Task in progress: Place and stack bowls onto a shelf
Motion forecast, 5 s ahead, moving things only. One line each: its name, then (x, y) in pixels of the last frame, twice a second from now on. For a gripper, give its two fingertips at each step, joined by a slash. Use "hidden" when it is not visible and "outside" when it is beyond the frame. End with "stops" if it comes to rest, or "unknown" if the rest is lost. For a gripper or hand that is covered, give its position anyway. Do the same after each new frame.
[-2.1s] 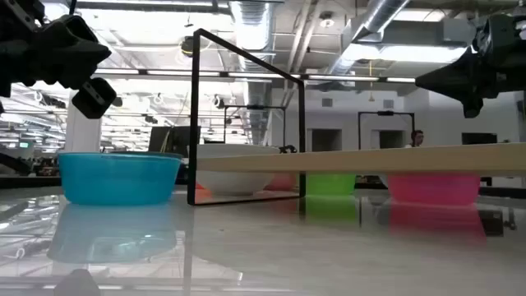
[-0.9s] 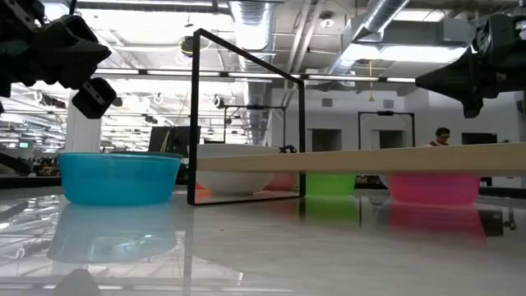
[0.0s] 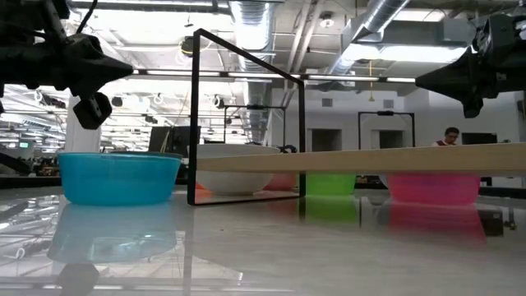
teal ribbed bowl: (146, 170) (146, 170) (146, 170) (146, 170) (146, 170) (146, 170) (146, 170) (141, 170) (133, 145) (203, 33) hidden
robot's left gripper: (134, 72)/(134, 72) (147, 72)/(147, 72) (136, 37)/(136, 34) outside (156, 61)/(162, 58) (147, 125)/(147, 124) (137, 149)/(137, 150) (133, 169)/(133, 170) (138, 147)/(138, 147) (217, 1)/(217, 1) outside
robot's right gripper: (416, 99)/(416, 101) (416, 96)/(416, 98) (417, 71)/(417, 73) (440, 2)/(439, 4) outside/(434, 1) (422, 5)/(424, 19) (421, 6)/(424, 20) (422, 8)/(424, 21) (423, 16)/(427, 29) (424, 18)/(427, 31) (424, 21)/(428, 33)

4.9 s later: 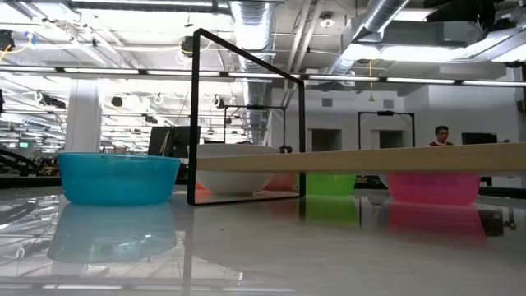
teal ribbed bowl: hidden (339, 15) (351, 51) (318, 87) (316, 103) (315, 106) stops
robot's left gripper: outside outside (341, 59)/(341, 59) (296, 96)/(296, 96) (283, 123)/(283, 123) (283, 108)/(280, 108) (315, 34)/(297, 30) outside outside (309, 62)/(294, 52) (321, 66)/(313, 56)
robot's right gripper: (424, 19)/(428, 32) (426, 25)/(430, 38) (431, 40)/(437, 52) (433, 44)/(438, 55) (434, 45)/(439, 56) (434, 45)/(439, 56) (434, 45)/(439, 56) (436, 49)/(441, 60) (437, 51)/(442, 61) stops

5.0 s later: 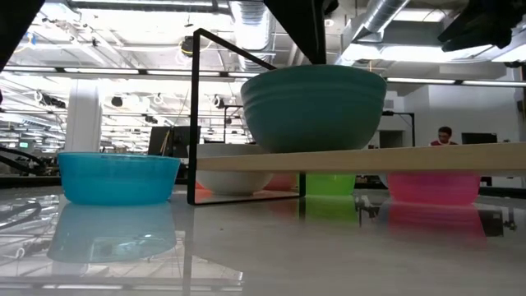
teal ribbed bowl: (314, 109) (314, 109) (352, 109) (432, 63) (481, 31) (485, 43) (491, 57) (500, 67) (508, 76) stops
robot's left gripper: (321, 67)/(312, 57) (313, 99)/(308, 96) (350, 91)/(350, 91) outside outside (470, 23)/(470, 23) (479, 37)/(479, 37) (482, 40)/(473, 42) outside outside (78, 41)/(40, 20)

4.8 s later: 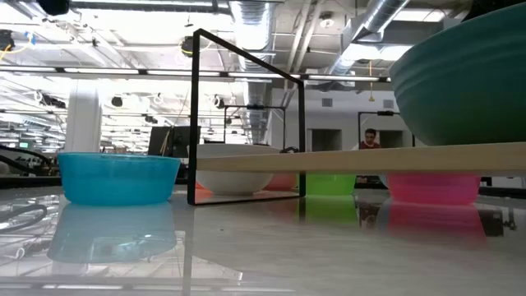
translucent blue bowl: (120, 178) (120, 178) (120, 178) (113, 178) (119, 98) (132, 18) hidden (335, 82) (325, 113) (327, 123) (325, 130)
robot's left gripper: (71, 19)/outside (79, 103)/(59, 90) (106, 149)/(87, 145) (76, 201)/(50, 203) (87, 147)/(87, 147) outside outside (334, 100)/(334, 100) (303, 129)/(303, 129) (303, 131)/(301, 131) (315, 116)/(303, 115)

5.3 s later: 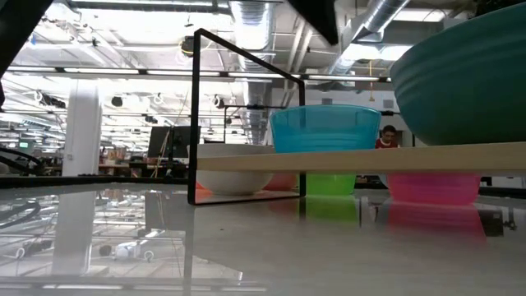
pale pink ribbed bowl: (267, 172) (267, 172) (267, 172) (267, 172) (267, 171) (266, 160) (262, 133) (294, 27) (367, 2) (448, 2) (474, 13)
translucent orange bowl: (215, 177) (215, 177) (215, 177) (215, 177) (215, 177) (208, 177) (189, 177) stops
robot's left gripper: (334, 46)/(328, 39) outside (219, 63)/(220, 60) (239, 126)/(234, 127) (250, 151)/(243, 155) (242, 171)/(238, 173) (244, 147)/(244, 147) (285, 16)/(285, 16) outside outside (401, 27)/(401, 27)
robot's right gripper: (448, 66)/(452, 74) (444, 98)/(444, 99) (437, 106)/(443, 107) (427, 107)/(437, 109) stops

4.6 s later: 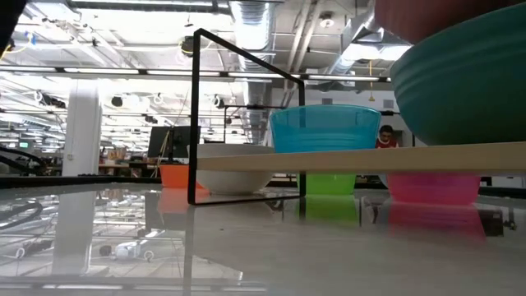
pale pink ribbed bowl: (464, 2) (476, 16) (488, 31) (500, 46) (508, 48) stops
grey-blue bowl: (413, 173) (413, 173) (413, 173) (413, 173) (413, 173) (413, 173) (413, 173) (415, 173) (386, 50) (384, 28) (382, 0)
robot's left gripper: outside (401, 29)/(401, 29) outside/(421, 4) (408, 18)/(391, 32) outside outside outside outside outside outside outside
robot's right gripper: (427, 111)/(438, 111) (427, 111)/(438, 111) (428, 111)/(438, 111) (428, 111)/(438, 111) (427, 111)/(438, 112) (428, 145)/(430, 142) (411, 166)/(414, 162) (414, 180)/(415, 179) (396, 106)/(396, 107) outside outside

